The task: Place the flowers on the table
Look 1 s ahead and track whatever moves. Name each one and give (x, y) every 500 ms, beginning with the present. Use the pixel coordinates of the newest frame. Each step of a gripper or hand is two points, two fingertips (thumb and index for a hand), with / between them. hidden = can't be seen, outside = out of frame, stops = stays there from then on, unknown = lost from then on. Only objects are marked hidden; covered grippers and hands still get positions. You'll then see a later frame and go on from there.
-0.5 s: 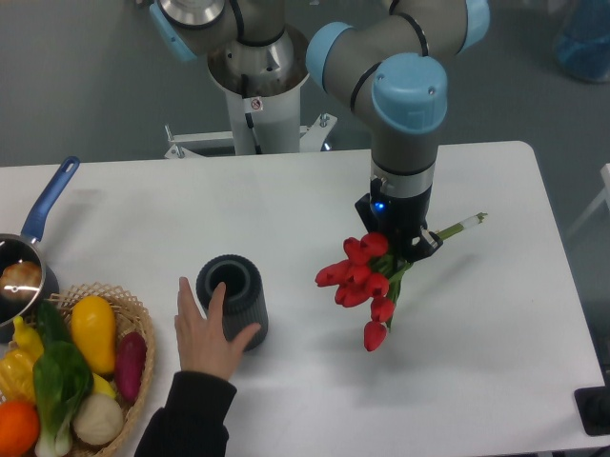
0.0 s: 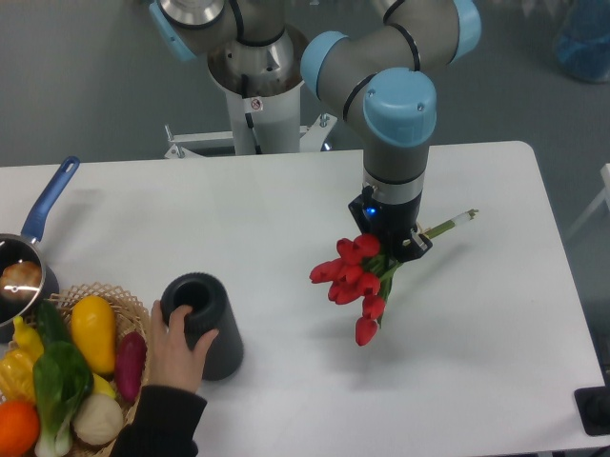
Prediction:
red tulip bouquet: (372, 269) (360, 268) (352, 303)
robot gripper: (381, 250)/(395, 261) (371, 250)/(384, 261) (344, 241)/(388, 276)
human hand: (215, 332)/(188, 308) (212, 364)/(175, 319) outside

